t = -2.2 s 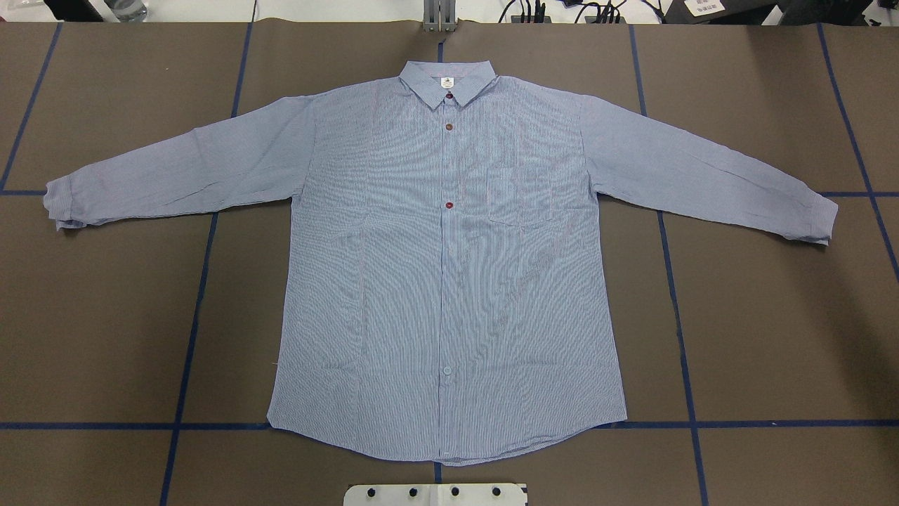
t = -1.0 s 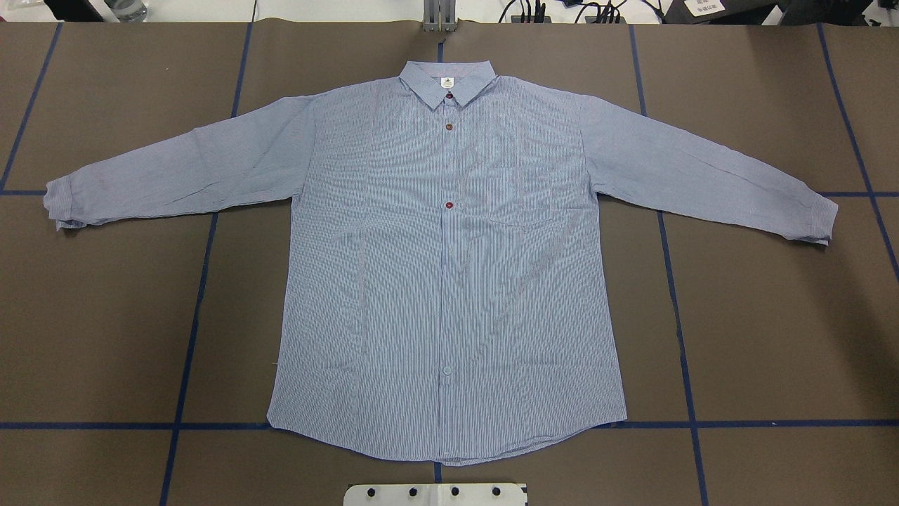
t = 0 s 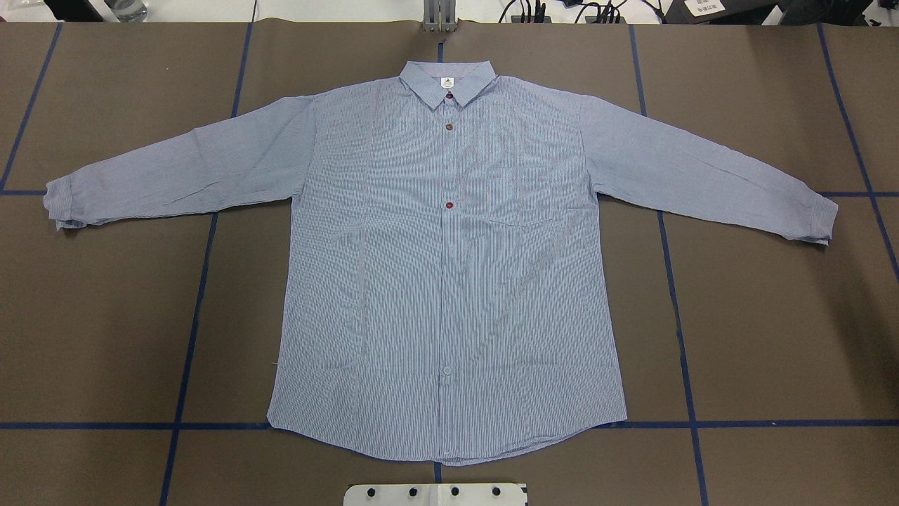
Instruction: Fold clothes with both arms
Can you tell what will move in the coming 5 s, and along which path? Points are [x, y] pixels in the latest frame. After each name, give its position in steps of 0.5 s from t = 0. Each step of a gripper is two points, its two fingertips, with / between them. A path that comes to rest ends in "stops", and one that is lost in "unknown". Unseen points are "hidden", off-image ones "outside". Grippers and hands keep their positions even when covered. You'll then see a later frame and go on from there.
light blue striped shirt: [444, 253] [444, 253] [444, 253] [444, 253] [444, 253] [444, 253] [441, 253] [434, 253] [423, 255] [413, 256] [411, 258]
robot's right gripper: outside [858, 192]/outside [827, 205]/[868, 231] [804, 219]/[845, 244] [800, 225]/[839, 248] [804, 232]/[831, 248] [801, 228]/[803, 229] [730, 174]/[732, 175] [588, 150]/[590, 151] [472, 147]/[475, 148] [435, 151]/[438, 152]

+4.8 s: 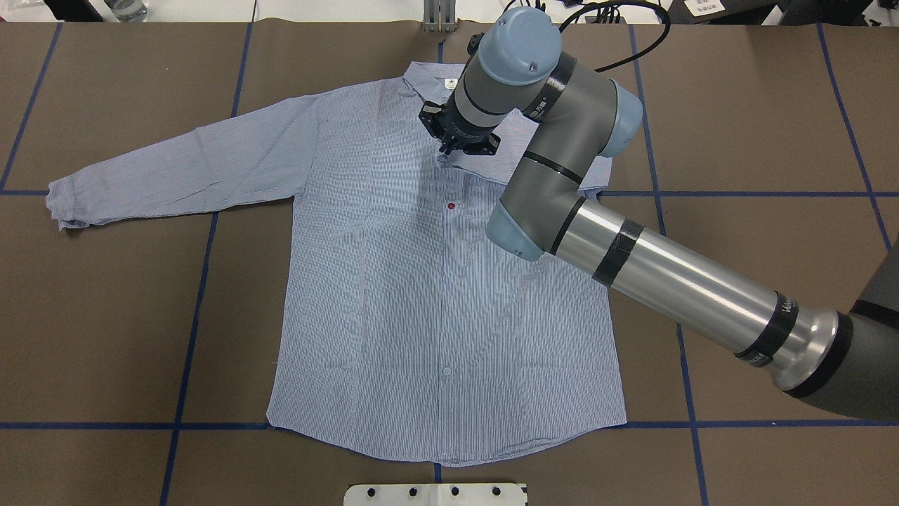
robot's left gripper: outside outside outside outside outside [4, 188]/[49, 181] [20, 198]/[56, 187] [40, 204]/[70, 194] [52, 215]/[78, 207] [72, 210]/[73, 209] [116, 163]/[116, 163]
robot's right gripper: [446, 148]/[448, 149] [428, 152]/[431, 153] [424, 152]/[427, 153] [404, 147]/[430, 161] [402, 144]/[446, 171] [419, 149]/[463, 177] [428, 152]/[472, 180] [432, 154]/[476, 182] [434, 155]/[477, 183] [432, 154]/[476, 182] [450, 153]/[494, 182]

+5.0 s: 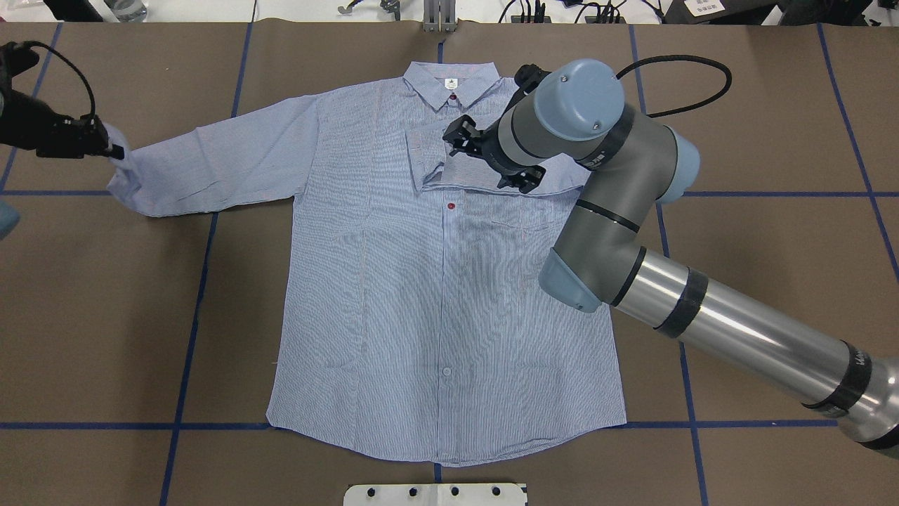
light blue striped shirt: [419, 260] [436, 264] [446, 269] stops
robot's left gripper: [123, 156]/[123, 155] [259, 100]/[260, 99] [403, 118]/[404, 117] [468, 151]/[469, 150] [489, 167]/[491, 167] [489, 164]/[525, 148] [442, 184]/[490, 164] [369, 218]/[413, 201] [356, 218]/[401, 202] stops
robot's right gripper: [454, 152]/[498, 181] [519, 135]/[561, 165] [580, 129]/[622, 158] [601, 134]/[644, 161] [604, 136]/[646, 163] [602, 136]/[645, 163] [586, 192]/[630, 218] [579, 296]/[621, 326] [584, 352]/[621, 388] [603, 389]/[640, 425] [605, 402]/[640, 437]

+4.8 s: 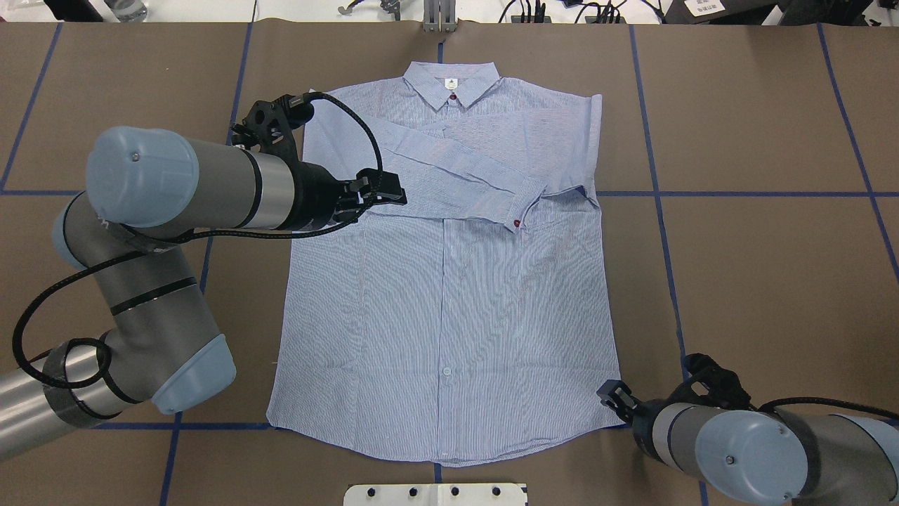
robot's left gripper: [359, 214]/[404, 198] [357, 209]/[402, 192] [357, 209]/[402, 192] [356, 209]/[402, 192] [354, 213]/[400, 195] [308, 330]/[355, 312] [256, 409]/[299, 391] [247, 439]/[289, 419] [258, 442]/[297, 424] [256, 439]/[292, 423] [254, 432]/[288, 418]
robot's right gripper: [606, 399]/[642, 435] [605, 405]/[640, 439] [603, 407]/[634, 438] [611, 412]/[623, 424] [615, 414]/[616, 414] stops

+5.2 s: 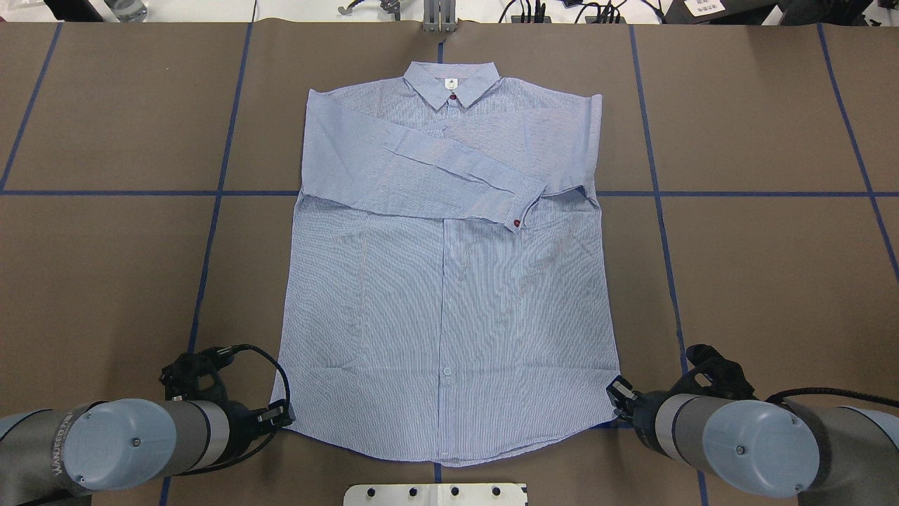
light blue striped shirt: [449, 273] [449, 273] [449, 273] [450, 273] [455, 275] [455, 254] [455, 227] [455, 200] [453, 186] [452, 171] [452, 168]
robot's left gripper: [256, 431]/[289, 417] [262, 423]/[292, 410] [276, 413]/[282, 411] [285, 413]/[285, 412] [293, 411]/[294, 410] [290, 319]/[291, 318] [281, 277]/[281, 276] [284, 232]/[285, 231] [285, 170]/[286, 170] [287, 130]/[287, 129] [300, 109]/[301, 109]
robot's right gripper: [620, 409]/[620, 410] [620, 409]/[621, 410] [620, 409]/[621, 410] [623, 410]/[624, 410] [639, 403]/[639, 403] [622, 344]/[623, 345] [638, 285]/[639, 286] [645, 242]/[646, 243] [627, 173]/[628, 174] [625, 118]/[625, 119] [608, 102]/[609, 103]

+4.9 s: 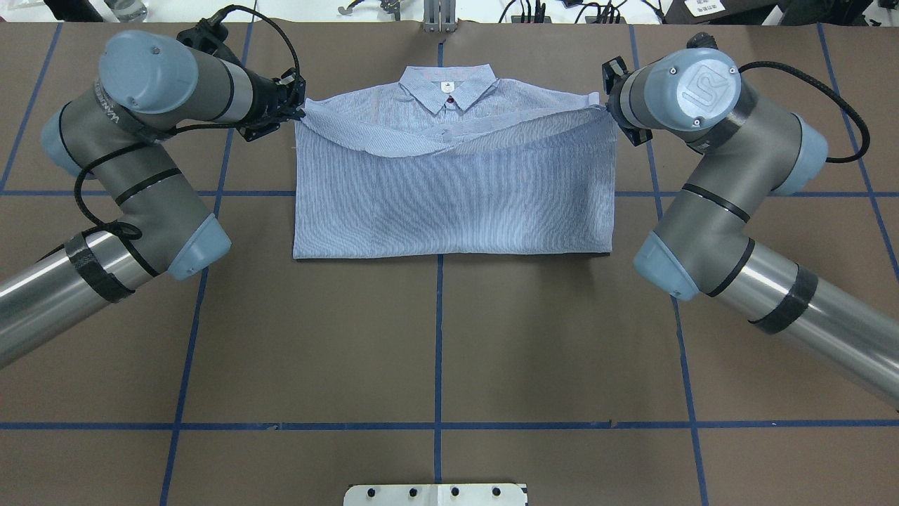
robot's left gripper: [300, 114]/[301, 113] [305, 103]/[305, 102] [309, 101]/[310, 101] [297, 105]/[307, 97] [266, 88]/[295, 68] [257, 97]/[286, 76] stops
robot's right gripper: [611, 105]/[611, 105] [604, 99]/[604, 99] [601, 103]/[601, 103] [595, 95]/[596, 97] [584, 58]/[602, 92] [598, 110]/[618, 149] [593, 175]/[612, 216] [587, 207]/[605, 244] [588, 214]/[606, 248] [591, 218]/[605, 246] [597, 230]/[598, 233]

